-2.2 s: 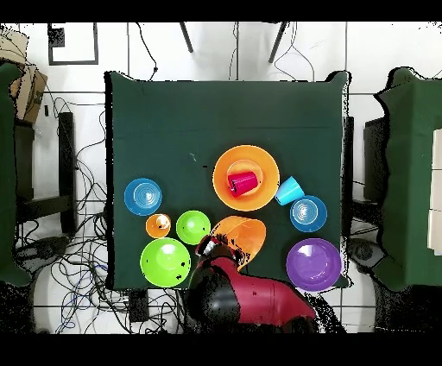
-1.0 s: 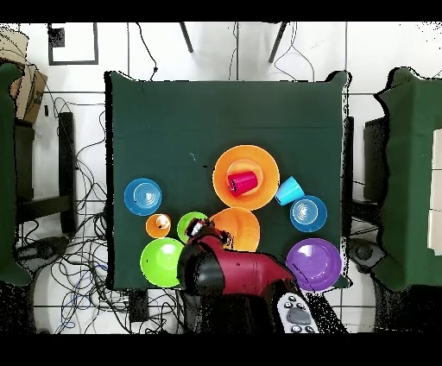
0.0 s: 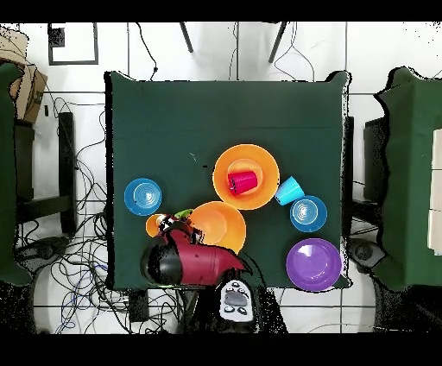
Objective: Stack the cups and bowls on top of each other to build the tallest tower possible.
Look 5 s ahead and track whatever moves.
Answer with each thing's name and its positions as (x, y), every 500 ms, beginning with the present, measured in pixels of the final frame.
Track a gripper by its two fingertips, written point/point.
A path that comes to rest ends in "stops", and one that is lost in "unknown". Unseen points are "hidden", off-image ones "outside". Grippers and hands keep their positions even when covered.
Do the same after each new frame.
large orange bowl: (216, 233) (216, 232) (223, 232) (245, 233) (249, 230) (251, 227) (254, 226) (250, 228) stops
large orange bowl: (246, 177) (246, 176) (248, 174) (250, 169) (247, 163) (245, 161) (244, 159) (249, 156) stops
pink cup: (242, 182) (243, 182) (244, 181) (246, 175) (245, 168) (244, 165) (243, 163) (244, 161) (248, 162) stops
gripper: (187, 221)/(187, 221) (184, 217)/(184, 217) (205, 210)/(205, 210) (241, 204)/(241, 204) (242, 200)/(242, 200) (241, 196)/(241, 196) (241, 196)/(241, 196) (233, 193)/(243, 199) (230, 197)/(241, 204) (225, 207)/(237, 214) (217, 214)/(229, 220)

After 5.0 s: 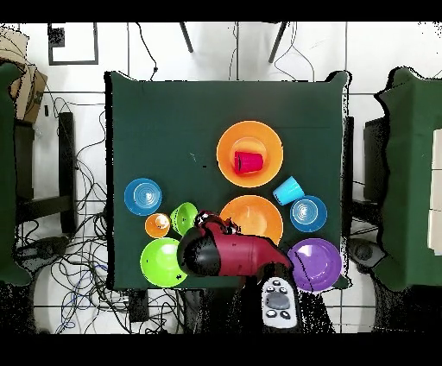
gripper: (217, 214)/(229, 220) (206, 215)/(218, 221) (202, 219)/(214, 223) (203, 226)/(216, 231) (195, 231)/(208, 235) (185, 233)/(198, 237) (186, 235)/(199, 239) (180, 236)/(192, 241) (176, 231)/(188, 237) (177, 224)/(189, 230) (175, 222)/(187, 228)

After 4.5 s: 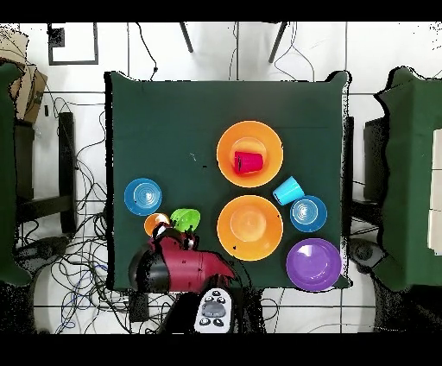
gripper: (177, 224)/(189, 230) (175, 222)/(187, 228) (169, 221)/(181, 228) (171, 224)/(183, 230) (174, 226)/(185, 232) (174, 223)/(186, 229) (172, 219)/(183, 226) (167, 215)/(178, 222) (170, 220)/(182, 227) stops

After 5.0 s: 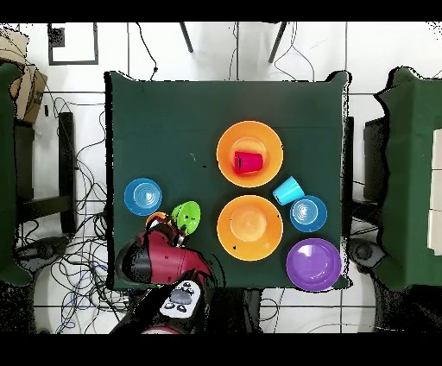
small green bowl: (186, 218) (186, 220) (186, 220) (187, 219) (188, 217) (189, 210) (189, 201) (185, 193) stops
gripper: (172, 219)/(183, 226) (165, 219)/(176, 226) (166, 230)/(178, 236) (171, 238)/(182, 246) (170, 243)/(181, 250) (171, 246)/(182, 252) (172, 247)/(183, 254) (168, 244)/(179, 251) (164, 239)/(175, 246) stops

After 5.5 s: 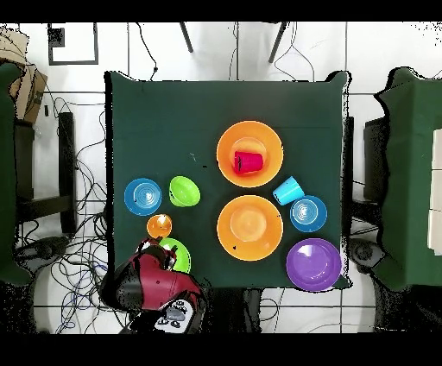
orange cup: (160, 226) (160, 226) (163, 226) (164, 226) (164, 226) (166, 222) (166, 222) (161, 223) (161, 224) (195, 221) (205, 230)
large green bowl: (166, 262) (166, 262) (182, 256) (194, 252) (191, 253) (195, 267) (197, 274) stops
gripper: (164, 240)/(175, 247) (164, 239)/(175, 246) (167, 234)/(178, 241) (174, 226)/(185, 232) (174, 227)/(183, 232) (175, 226)/(180, 230) (178, 225)/(178, 225) (174, 225)/(174, 225) (169, 227)/(169, 227) (205, 222)/(205, 222) (218, 233)/(218, 233)

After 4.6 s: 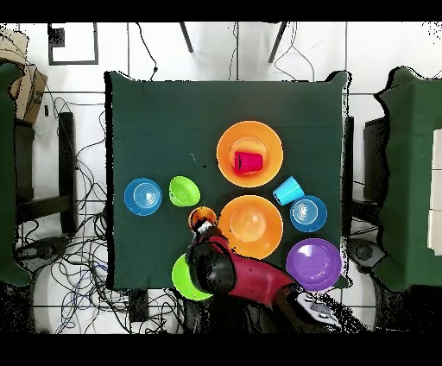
large orange bowl: (250, 228) (250, 228) (250, 228) (250, 228) (250, 228) (250, 228) (250, 228) (250, 229) (249, 231) (247, 234) (243, 237)
orange cup: (202, 220) (206, 233) (200, 244) (208, 254) (209, 266) (211, 273) (218, 277) (226, 274) (231, 271) (234, 269) (241, 270)
gripper: (212, 223)/(212, 223) (215, 235)/(215, 235) (212, 248)/(212, 248) (220, 256)/(220, 256) (218, 268)/(218, 268) (220, 275)/(220, 275) (228, 279)/(228, 279) (236, 273)/(236, 273) (239, 268)/(239, 268) (241, 267)/(241, 267) (249, 269)/(249, 269)

